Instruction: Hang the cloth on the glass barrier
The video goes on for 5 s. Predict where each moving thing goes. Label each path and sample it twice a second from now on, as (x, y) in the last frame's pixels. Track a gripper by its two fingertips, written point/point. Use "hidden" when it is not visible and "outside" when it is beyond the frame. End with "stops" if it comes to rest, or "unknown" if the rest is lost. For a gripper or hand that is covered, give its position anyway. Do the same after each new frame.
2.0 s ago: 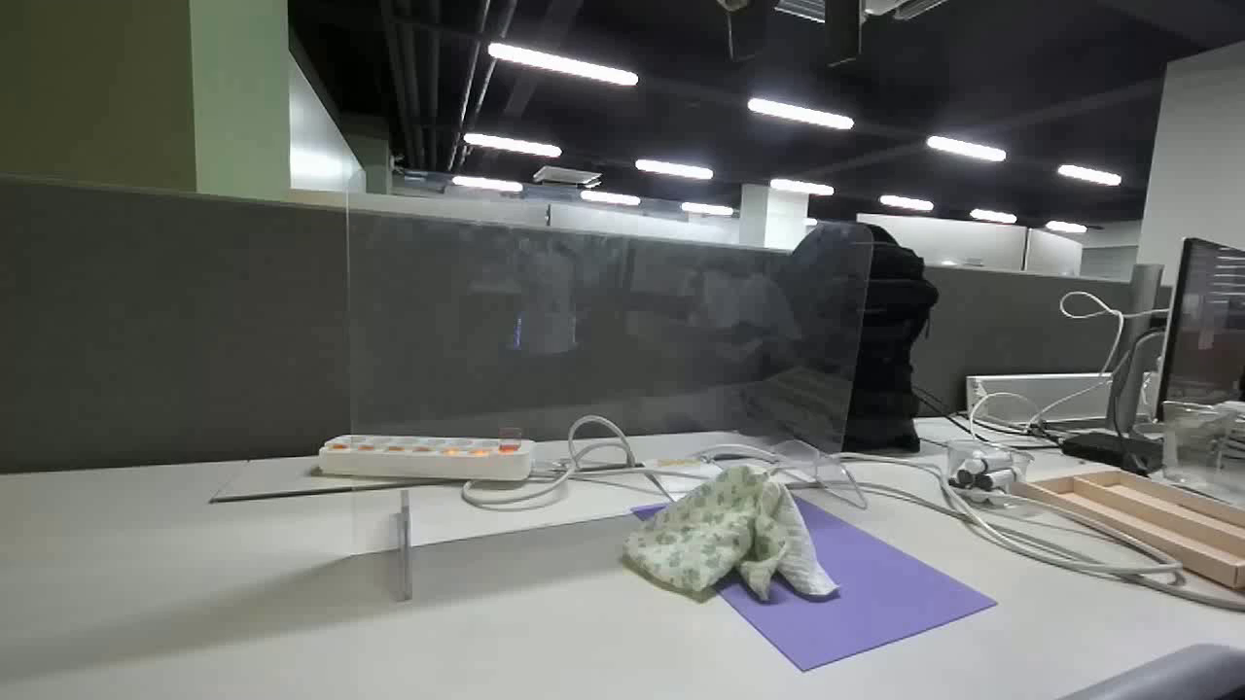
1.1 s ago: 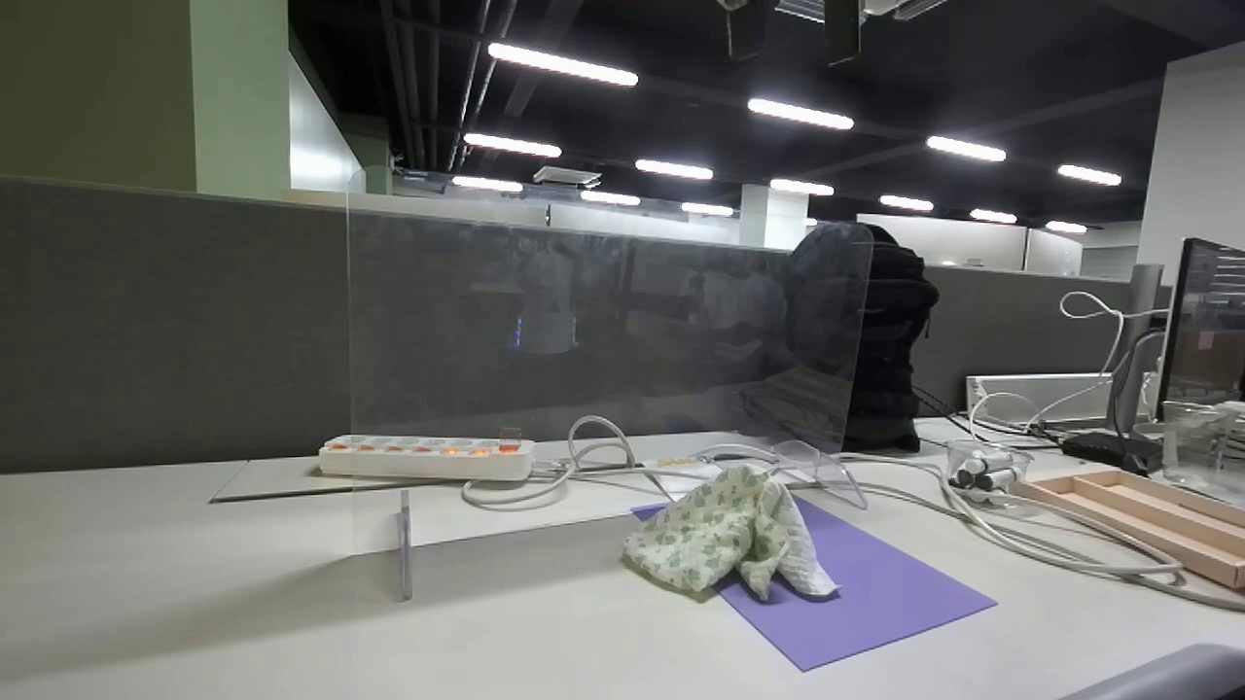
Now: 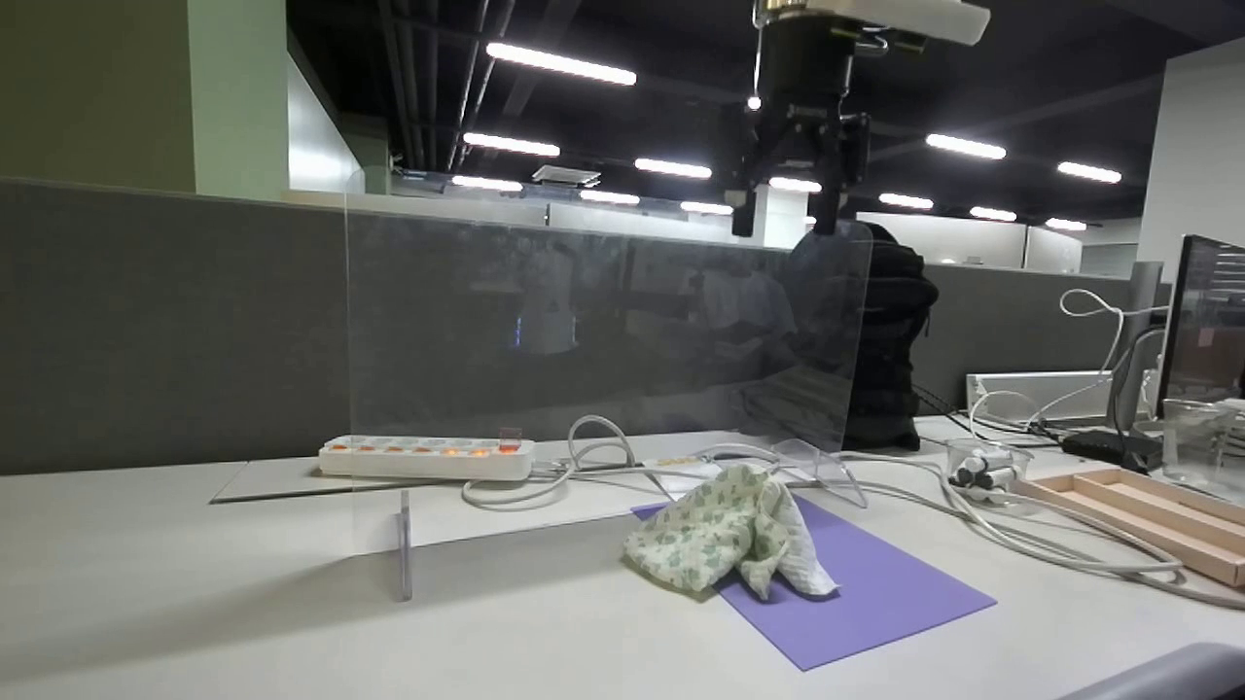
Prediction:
green patterned white cloth: (729, 535) (729, 535) (729, 535) (729, 535) (729, 535) (729, 535) (729, 535) (725, 531) (715, 490) (704, 421) (693, 388)
gripper: (819, 235)/(746, 236) (828, 314)/(756, 317) (815, 318)/(744, 323) (813, 380)/(745, 387) (798, 425)/(732, 435) (800, 465)/(736, 479) (791, 487)/(754, 497) (762, 488)/(758, 489) (741, 436)/(739, 437) (729, 305)/(727, 306) (732, 270)/(731, 270)

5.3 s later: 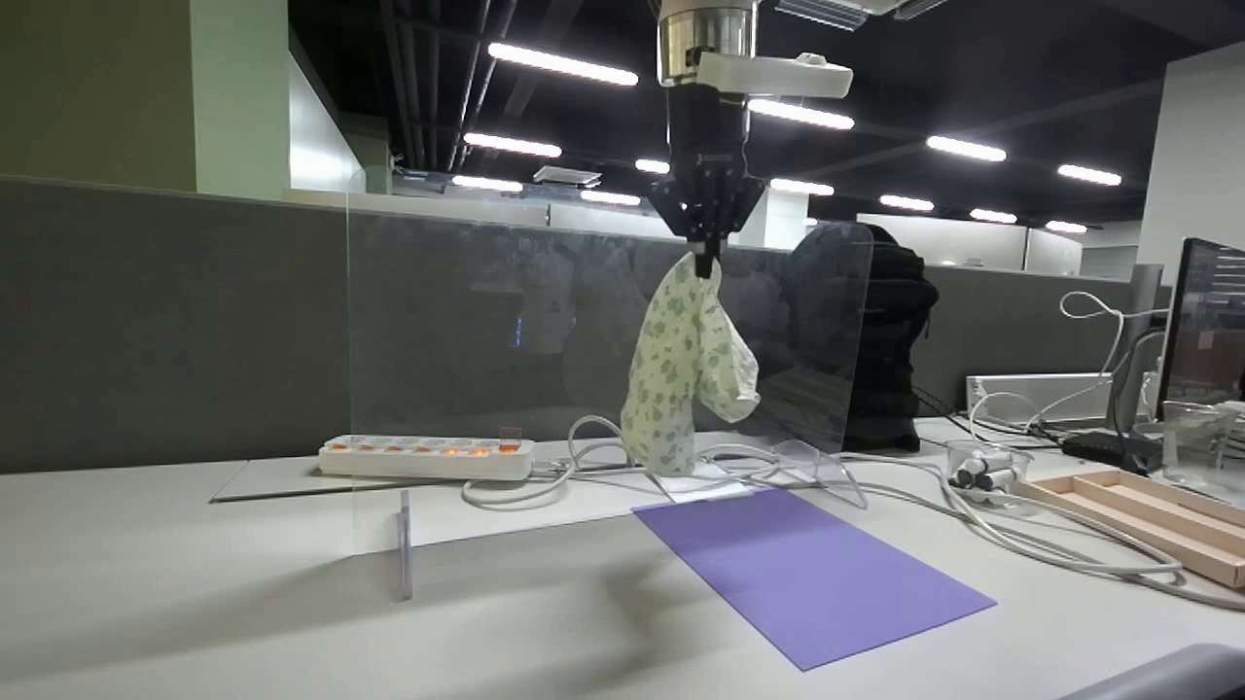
green patterned white cloth: (685, 366) (648, 293) (639, 220) (664, 210) (677, 329) (690, 448) (698, 519) stops
gripper: (707, 275)/(705, 276) (669, 214)/(667, 214) (658, 103)/(656, 103) (698, 82)/(696, 82) (678, 168)/(656, 165) (652, 246)/(646, 246) (683, 286)/(678, 287) (723, 326)/(680, 332) (745, 330)/(679, 337) (730, 337)/(666, 344) (732, 391)/(669, 402)

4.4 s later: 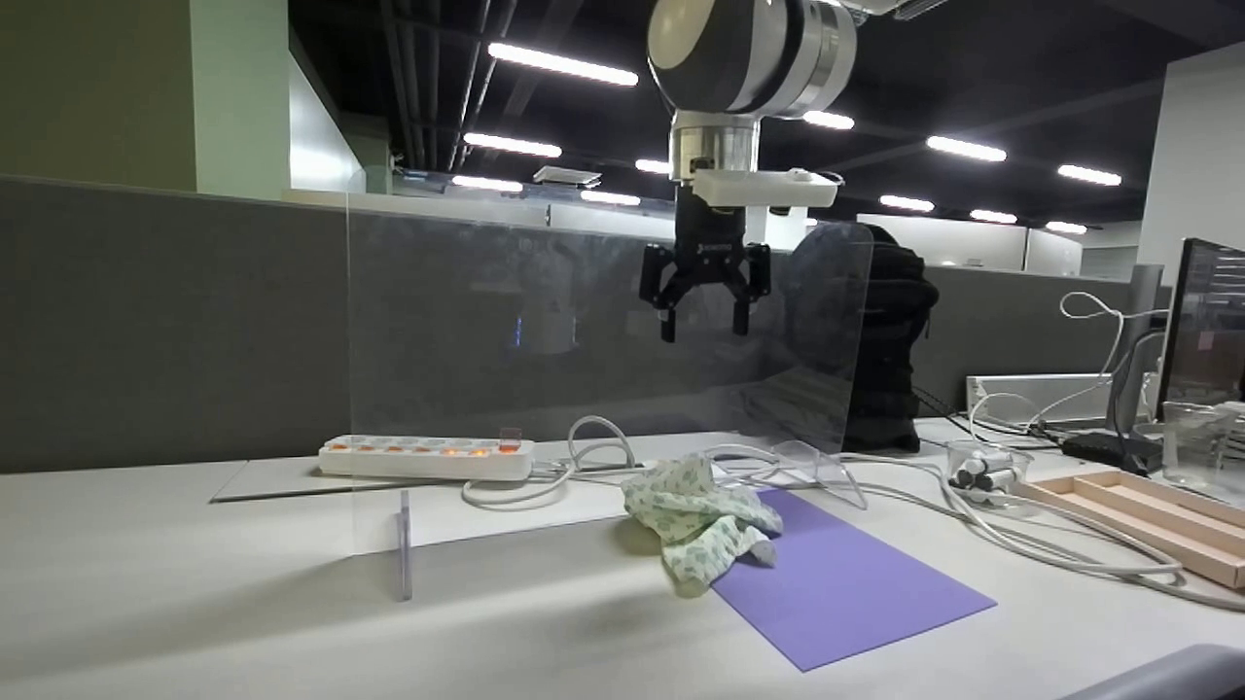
green patterned white cloth: (698, 519) (698, 519) (698, 519) (698, 519) (698, 519) (698, 519) (698, 519) (697, 520) (695, 521) (699, 496) (691, 443)
gripper: (735, 334)/(670, 341) (727, 379)/(664, 389) (759, 426)/(699, 438) (749, 455)/(690, 467) (701, 445)/(646, 455) (709, 456)/(681, 461) (734, 449)/(682, 460) (713, 475)/(678, 484) (677, 481)/(672, 482) (682, 422)/(680, 423) (682, 271)/(681, 271)

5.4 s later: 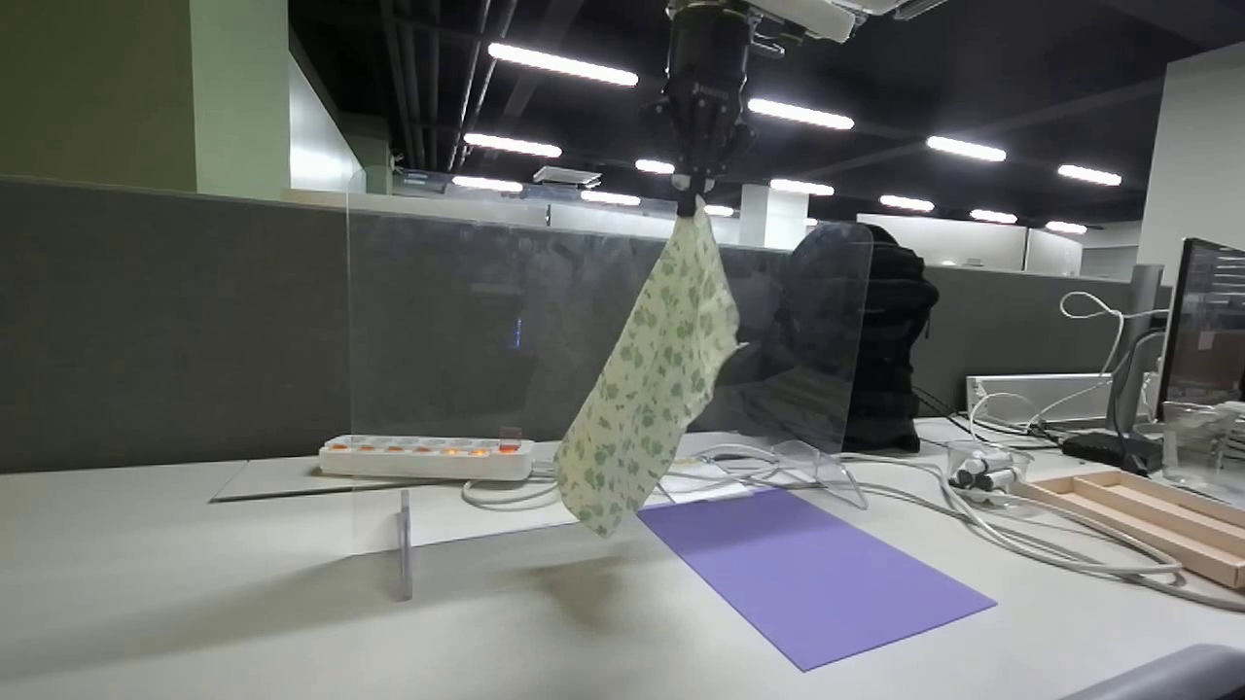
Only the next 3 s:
green patterned white cloth: (652, 379) (681, 382) (617, 284) (644, 238) (652, 253) (664, 258) (668, 263)
gripper: (688, 216)/(686, 216) (674, 216)/(672, 216) (640, 126)/(639, 126) (650, 105)/(648, 105) (651, 152)/(650, 152) (643, 173)/(641, 173) (645, 172)/(615, 174)

